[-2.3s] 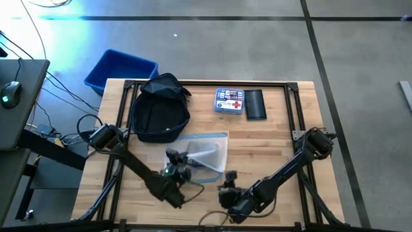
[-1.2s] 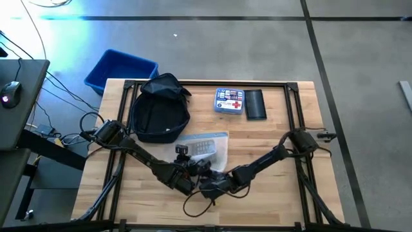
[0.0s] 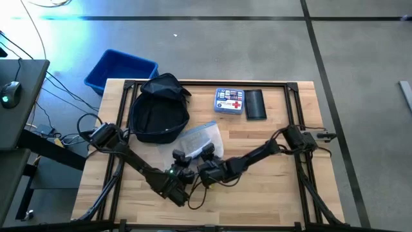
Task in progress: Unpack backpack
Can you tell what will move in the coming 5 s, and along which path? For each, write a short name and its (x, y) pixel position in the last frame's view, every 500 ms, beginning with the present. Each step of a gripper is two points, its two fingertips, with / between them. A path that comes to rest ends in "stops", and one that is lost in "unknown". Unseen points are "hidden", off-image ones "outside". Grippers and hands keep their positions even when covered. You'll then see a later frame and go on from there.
clear pouch with blue zipper: (192, 151) (191, 146) (190, 143) (190, 141) (191, 140) (190, 140) (189, 140) (188, 140) (189, 138) stops
black calculator: (196, 144) (193, 139) (190, 137) stops
robot's left gripper: (191, 158)/(191, 158) (186, 152)/(186, 152) (176, 141)/(176, 141) stops
robot's right gripper: (202, 155)/(201, 150) (201, 149)/(200, 144) (199, 145)/(198, 141) (199, 152)/(199, 152) (200, 154)/(200, 153) (200, 154)/(198, 149) (196, 150)/(194, 144) (192, 147)/(192, 143) (194, 145)/(194, 145) (194, 139)/(194, 139) (196, 148)/(196, 148)

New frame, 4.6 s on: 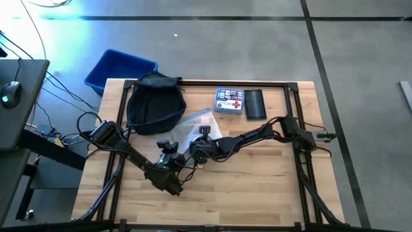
robot's left gripper: (177, 143)/(177, 143) (178, 143)/(178, 143) (178, 143)/(178, 143) (178, 144)/(178, 144) (178, 144)/(178, 144) (178, 144)/(178, 144) (178, 144)/(178, 144) (178, 144)/(178, 144) (178, 144)/(178, 144) (178, 143)/(178, 143) (173, 122)/(173, 122)
robot's right gripper: (195, 141)/(195, 141) (197, 150)/(197, 150) (203, 161)/(199, 153) (200, 148)/(198, 144) (199, 153)/(199, 152) (200, 161)/(198, 154) (201, 163)/(198, 157) (200, 153)/(198, 148) (195, 145)/(195, 142) (196, 147)/(196, 147) (196, 148)/(195, 142)

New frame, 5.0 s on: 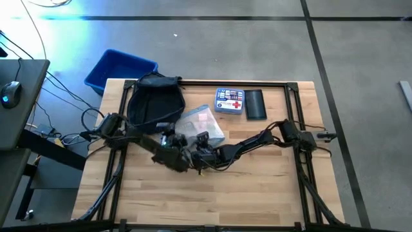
small black backpack: (155, 104) (155, 104) (156, 105) (159, 106) (162, 107) stops
black calculator: (183, 132) (182, 132) (182, 134) (182, 138) (185, 142) (189, 146) (195, 149) (195, 150) (196, 151) (202, 153) (233, 167)
robot's left gripper: (173, 122)/(173, 122) (168, 116)/(168, 116) (173, 132)/(173, 132) (175, 135)/(175, 135) (177, 133)/(177, 133) (177, 129)/(177, 129) (181, 131)/(181, 131) (189, 143)/(189, 143) (192, 164)/(192, 164) (189, 164)/(189, 167) (181, 158)/(181, 161)
robot's right gripper: (196, 148)/(195, 142) (200, 145)/(199, 139) (199, 150)/(197, 144) (196, 155)/(194, 149) (194, 151)/(194, 149) (194, 154)/(194, 153) (207, 165)/(206, 164) (205, 165)/(205, 164) (201, 159)/(201, 158) (203, 160)/(203, 160) (233, 153)/(233, 153)

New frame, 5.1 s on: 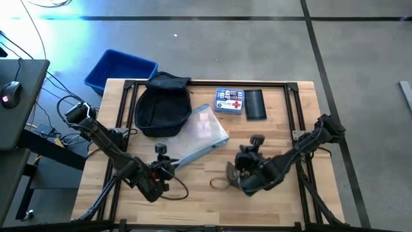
black calculator: (241, 170) hidden (249, 188) (245, 186) (241, 183) (228, 181) (220, 180) (219, 179) (219, 179) (219, 179) (217, 176)
robot's left gripper: (179, 160)/(179, 163) (180, 165)/(180, 167) (181, 169)/(181, 172) (181, 171)/(180, 174) (181, 171)/(180, 174) (181, 171)/(180, 173) (181, 171)/(181, 174) (198, 187)/(197, 190) (200, 182)/(199, 184) (206, 174)/(206, 177) (204, 173)/(203, 176)
robot's right gripper: (240, 146)/(240, 146) (239, 176)/(239, 176) (240, 179)/(236, 169) (242, 185)/(236, 177) (240, 177)/(239, 175) (220, 166)/(220, 166) (217, 170)/(217, 170) (230, 168)/(230, 159) (227, 169)/(227, 159) (221, 170)/(221, 161) (217, 167)/(217, 166)

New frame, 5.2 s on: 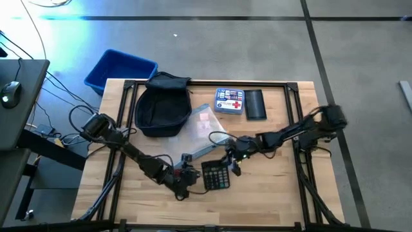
black calculator: (216, 175) (242, 125) (237, 115) (231, 104) (227, 96) stops
robot's left gripper: (200, 172)/(200, 175) (197, 171)/(197, 174) (196, 171)/(196, 174) (196, 170)/(196, 173) (196, 170)/(196, 173) (196, 170)/(196, 173) (195, 171)/(194, 173) (195, 151)/(194, 156) (190, 147)/(190, 147) (193, 156)/(193, 156) (186, 149)/(186, 154)
robot's right gripper: (218, 164)/(218, 163) (250, 121)/(250, 120) (245, 114)/(245, 113) (247, 96)/(247, 96) (236, 94)/(237, 94) (235, 91)/(241, 90) (230, 106)/(235, 100) (228, 164)/(232, 156) (217, 175)/(219, 166) stops

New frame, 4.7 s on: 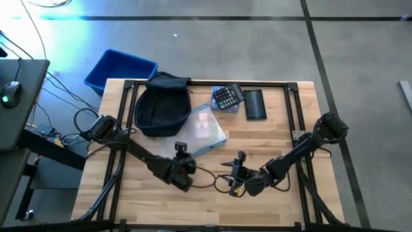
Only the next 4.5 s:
clear pouch with blue zipper: (192, 133) (190, 132) (189, 131) (189, 131) (189, 131) (190, 131) (190, 132) (191, 133) (191, 135) (188, 142)
robot's left gripper: (191, 154)/(191, 156) (182, 145)/(181, 151) (179, 143)/(180, 147) (199, 149)/(199, 155) (201, 138)/(200, 143) (199, 142)/(199, 142) (208, 159)/(208, 159) (182, 147)/(182, 151) (183, 148)/(183, 152) (187, 152)/(188, 156)
robot's right gripper: (218, 174)/(220, 165) (218, 174)/(221, 165) (219, 174)/(221, 165) (219, 173)/(221, 164) (218, 172)/(221, 163) (219, 175)/(221, 166) (220, 181)/(221, 172) (215, 155)/(216, 147) (214, 143)/(215, 136) (212, 151)/(212, 151)

